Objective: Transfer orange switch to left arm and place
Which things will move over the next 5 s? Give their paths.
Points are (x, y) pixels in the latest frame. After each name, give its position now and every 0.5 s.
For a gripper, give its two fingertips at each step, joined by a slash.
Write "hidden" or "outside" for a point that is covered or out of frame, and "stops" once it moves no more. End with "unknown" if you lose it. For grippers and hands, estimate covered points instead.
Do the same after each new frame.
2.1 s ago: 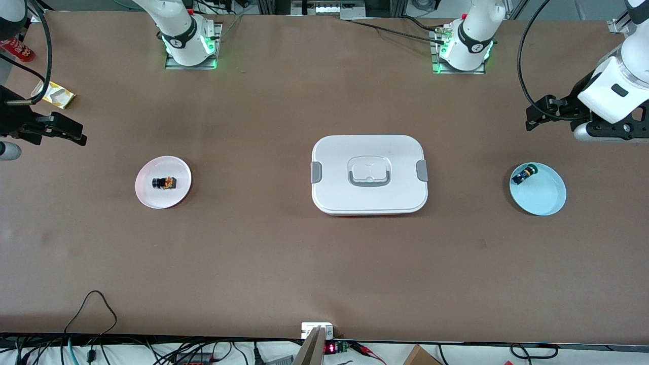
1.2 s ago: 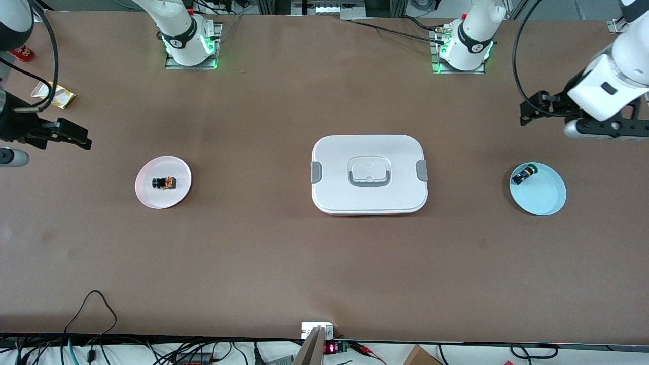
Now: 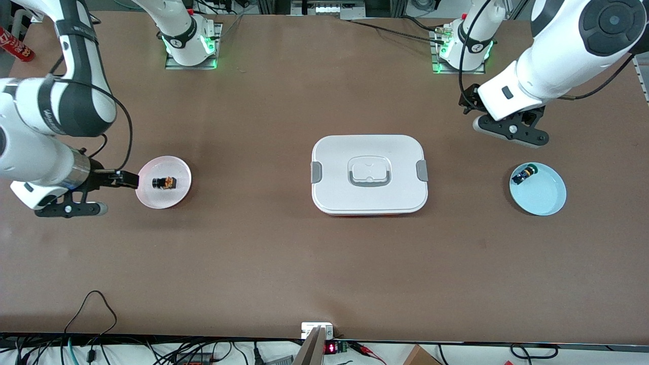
orange and black switch: (164, 184) (164, 184) (164, 184) (165, 184) (165, 184) (165, 184) (165, 183) (165, 182) (158, 179) (153, 179) (175, 172)
robot's left gripper: (467, 111)/(505, 122) (478, 127)/(517, 136) (481, 126)/(521, 135) (494, 124)/(536, 132) (495, 125)/(537, 133) (502, 125)/(543, 132) (521, 131)/(564, 137) (544, 133)/(588, 136) (562, 142)/(604, 142) (558, 150)/(597, 150) (578, 136)/(621, 136)
robot's right gripper: (100, 186)/(135, 185) (125, 186)/(155, 185) (136, 183)/(164, 182) (141, 181)/(168, 180) (149, 183)/(176, 183) (150, 185)/(177, 185) (152, 183)/(178, 184) (155, 182)/(174, 182) (145, 181)/(166, 180) (135, 185)/(158, 179) (160, 185)/(183, 169)

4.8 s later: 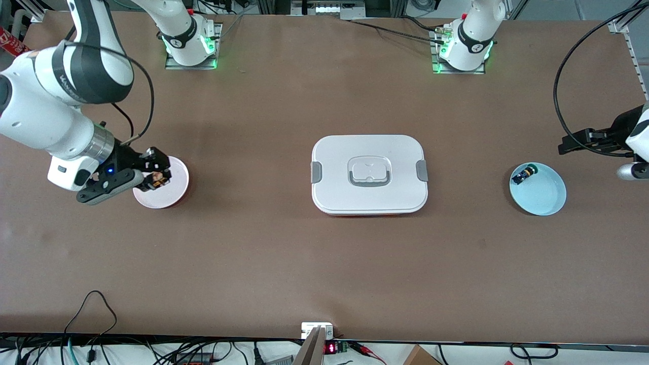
orange and black switch: (155, 180) (196, 164) (236, 148) (276, 133) (315, 123) (340, 116) (345, 115) (349, 114) (349, 114) (371, 123) (402, 137)
robot's left gripper: (561, 150)/(600, 149) (577, 132)/(620, 132) (574, 131)/(618, 132) (511, 120)/(539, 131) (416, 99)/(428, 115) (349, 72)/(354, 91) (351, 99)/(354, 116) (339, 106)/(340, 114) (338, 106)/(339, 114) (339, 107)/(340, 115) (360, 117)/(363, 125)
robot's right gripper: (145, 186)/(168, 175) (177, 180)/(200, 160) (223, 170)/(240, 143) (282, 149)/(287, 119) (327, 137)/(328, 105) (346, 135)/(346, 103) (348, 134)/(348, 102) (358, 127)/(357, 94) (358, 127)/(357, 94) (355, 132)/(354, 88) (302, 172)/(307, 129)

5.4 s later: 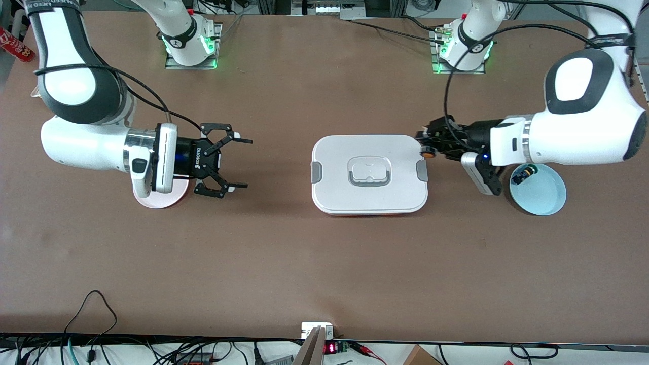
orange and black switch: (429, 148) hidden hidden hidden hidden (547, 201) (540, 201) stops
robot's left gripper: (417, 136)/(425, 146) (478, 154)/(488, 165) (545, 178)/(553, 191) (565, 207)/(569, 220) (553, 198)/(554, 210) (546, 194)/(547, 206) (541, 194)/(541, 206) (547, 188)/(545, 213) (560, 174)/(560, 203) (535, 158)/(547, 185) (504, 144)/(528, 163)
robot's right gripper: (247, 183)/(252, 143) (236, 159)/(250, 135) (182, 149)/(215, 145) (86, 151)/(125, 155) (59, 146)/(99, 151) (68, 148)/(107, 149) (53, 134)/(94, 135) (52, 136)/(94, 137) stops

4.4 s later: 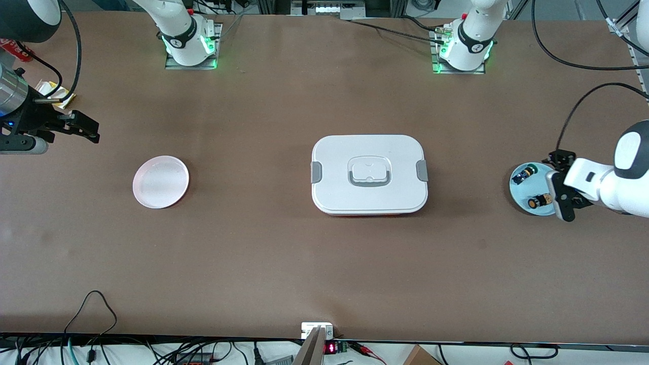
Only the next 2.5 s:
robot's left gripper: (544, 161)/(553, 189) (509, 145)/(530, 167) (510, 136)/(543, 150) (531, 123)/(573, 133) (535, 126)/(577, 132) (548, 129)/(589, 131)

